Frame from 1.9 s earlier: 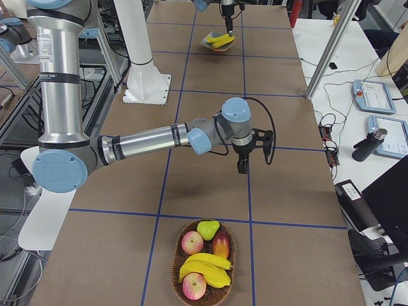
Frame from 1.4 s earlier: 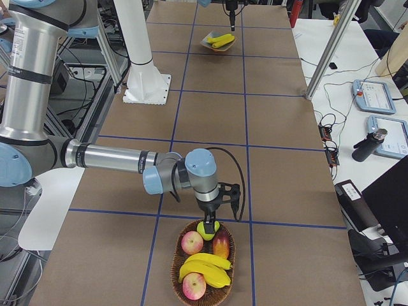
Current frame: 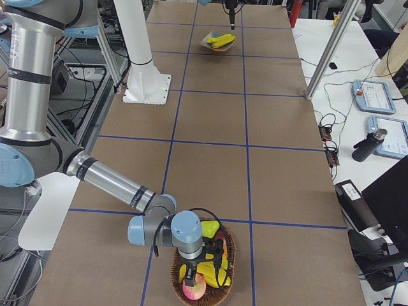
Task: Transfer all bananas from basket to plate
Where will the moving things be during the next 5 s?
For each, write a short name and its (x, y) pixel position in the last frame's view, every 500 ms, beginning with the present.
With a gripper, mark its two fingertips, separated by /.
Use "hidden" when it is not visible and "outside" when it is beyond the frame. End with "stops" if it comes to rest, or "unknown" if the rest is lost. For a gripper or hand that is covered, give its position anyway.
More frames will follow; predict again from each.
yellow banana: (205, 271) (205, 271) (205, 271) (205, 269) (210, 263) (220, 252) (233, 209) (248, 154) (258, 109) (251, 96) (244, 82)
yellow banana: (208, 261) (208, 261) (208, 261) (206, 261) (202, 262) (199, 262) stops
robot's left gripper: (233, 23)/(233, 29) (233, 23)/(232, 28) (233, 23)/(232, 28) (233, 23)/(232, 28) (232, 22)/(232, 27) (232, 23)/(232, 28) (235, 26)/(235, 31) (242, 30)/(242, 34) (247, 38)/(246, 38) (243, 45)/(241, 44) (234, 55)/(231, 52)
robot's right gripper: (197, 255)/(193, 279) (197, 252)/(193, 276) (198, 254)/(195, 278) (203, 258)/(201, 274) (208, 253)/(206, 266) (219, 239)/(218, 252) (253, 191)/(251, 202) (266, 133)/(264, 142) (254, 98)/(253, 106) (244, 78)/(243, 86) (239, 70)/(238, 77)

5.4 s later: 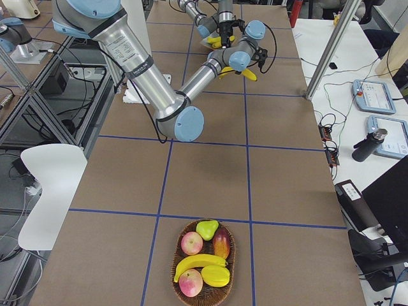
yellow banana: (238, 71) (238, 69) (238, 66) (237, 66) (236, 65) (235, 63) (231, 54) (228, 45) (227, 34) (226, 28) (225, 27)
robot's left gripper: (229, 59)/(225, 55) (226, 63)/(222, 59) (227, 64)/(223, 61) (227, 65)/(224, 61) (227, 65)/(225, 64) (227, 64)/(225, 63) (225, 55)/(224, 54) (221, 40)/(221, 40) (220, 30)/(221, 29) stops
robot's right gripper: (238, 66)/(236, 73) (237, 63)/(236, 69) (237, 61)/(235, 67) (235, 60)/(233, 67) (235, 60)/(233, 67) (234, 56)/(231, 69) (239, 63)/(235, 78) (243, 70)/(238, 85) (245, 72)/(240, 87) stops

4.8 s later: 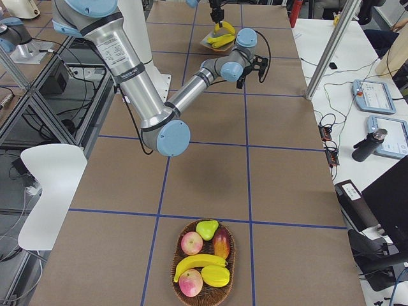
yellow banana: (225, 27) (224, 29) (222, 31) (221, 33) stops
robot's left gripper: (218, 27)/(221, 27) (217, 30)/(219, 30) (216, 31)/(219, 31) (214, 29)/(221, 29) (215, 29)/(221, 29) (221, 26)/(225, 26) (230, 17)/(230, 21) (233, 16)/(233, 20) stops
robot's right gripper: (245, 73)/(240, 88) (244, 75)/(239, 89) (244, 74)/(239, 89) (243, 73)/(239, 87) (243, 73)/(238, 88) (253, 89)/(248, 105) (255, 127)/(252, 145) (247, 175)/(243, 195) (241, 204)/(238, 226) (226, 223)/(223, 244) (210, 238)/(208, 256)

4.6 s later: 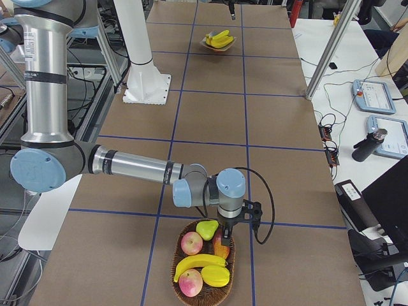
robot's right gripper: (223, 225)/(221, 246) (209, 239)/(207, 257) (209, 244)/(207, 262) (208, 246)/(205, 264) (208, 249)/(205, 267) (208, 250)/(205, 268) (207, 248)/(204, 266) (206, 249)/(203, 266) (205, 249)/(202, 266) (204, 252)/(202, 265) (204, 255)/(203, 263)

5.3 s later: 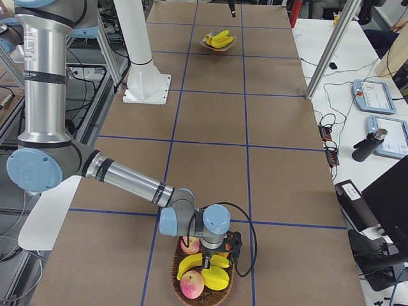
yellow banana: (201, 261) (205, 259) (214, 249) (238, 220) (259, 189) (263, 137) (256, 118) (249, 100) (245, 90) (242, 81) (240, 77)
robot's left gripper: (233, 14)/(234, 16) (233, 14)/(234, 17) (233, 14)/(234, 17) (234, 15)/(235, 17) (243, 20)/(245, 22) (248, 33)/(251, 34) (248, 44)/(250, 44) (246, 51)/(248, 51) (246, 55)/(248, 55) (246, 58)/(247, 58) (244, 60)/(245, 60)
robot's right gripper: (206, 252)/(205, 261) (210, 249)/(209, 257) (215, 246)/(214, 254) (237, 222)/(236, 230) (262, 182)/(261, 189) (266, 132)/(265, 138) (258, 103)/(256, 108) (252, 90)/(250, 96) (248, 84)/(246, 88) (245, 76)/(243, 79) (245, 73)/(242, 76)

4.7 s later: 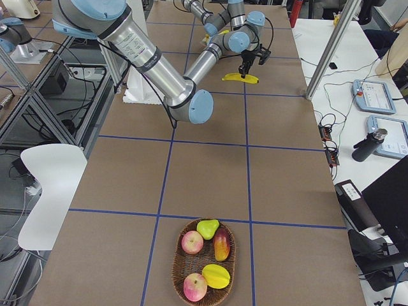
yellow banana: (240, 78) (240, 77) (240, 76) (240, 75) (240, 73) (239, 72) (239, 71) (238, 71) (238, 70) (238, 68) (232, 62)
robot's left gripper: (245, 59)/(246, 59) (243, 60)/(244, 60) (238, 62)/(238, 62) (231, 67)/(231, 68) (229, 68)/(229, 70) (229, 69)/(229, 71) (229, 70)/(229, 71) (229, 70)/(229, 71) (229, 70)/(229, 71) (229, 69)/(229, 70) (227, 60)/(227, 61)
robot's right gripper: (245, 74)/(242, 78) (245, 73)/(242, 76) (246, 73)/(242, 76) (246, 71)/(243, 74) (245, 69)/(242, 72) (245, 68)/(242, 71) (244, 67)/(241, 70) (244, 67)/(241, 70) (242, 65)/(238, 69) (243, 61)/(235, 71) (249, 75)/(240, 86)

